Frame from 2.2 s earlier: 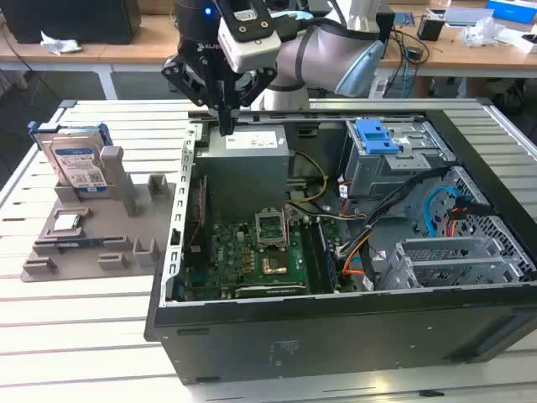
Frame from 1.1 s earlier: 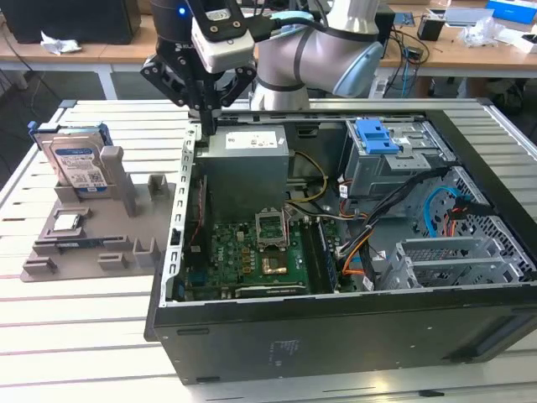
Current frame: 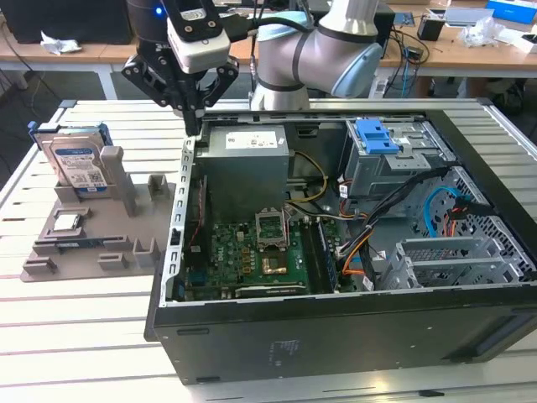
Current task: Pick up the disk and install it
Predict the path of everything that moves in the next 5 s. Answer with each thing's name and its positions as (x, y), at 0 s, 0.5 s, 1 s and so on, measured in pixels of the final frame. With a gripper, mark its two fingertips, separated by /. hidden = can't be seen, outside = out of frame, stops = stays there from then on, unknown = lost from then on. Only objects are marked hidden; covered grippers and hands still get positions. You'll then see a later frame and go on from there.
black two-finger gripper: (190, 136)/(196, 135) (181, 136)/(188, 135) (172, 137)/(179, 135) (164, 137)/(170, 135) (156, 137)/(162, 135) (148, 137)/(155, 136) (141, 137)/(148, 136) (133, 138)/(140, 136) (127, 138)/(133, 136) (118, 138)/(124, 136) (110, 138)/(117, 136)

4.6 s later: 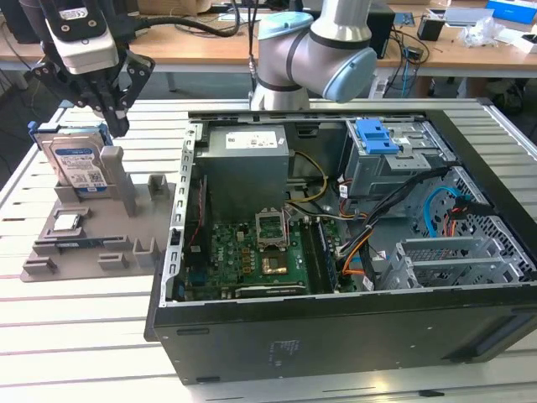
black two-finger gripper: (116, 138)/(122, 136) (109, 138)/(115, 136) (101, 138)/(108, 136) (91, 138)/(98, 136) (85, 138)/(92, 136) (78, 138)/(85, 136) (71, 138)/(78, 136) (62, 138)/(69, 136) (54, 138)/(60, 136) (44, 138)/(50, 136) (34, 138)/(40, 136)

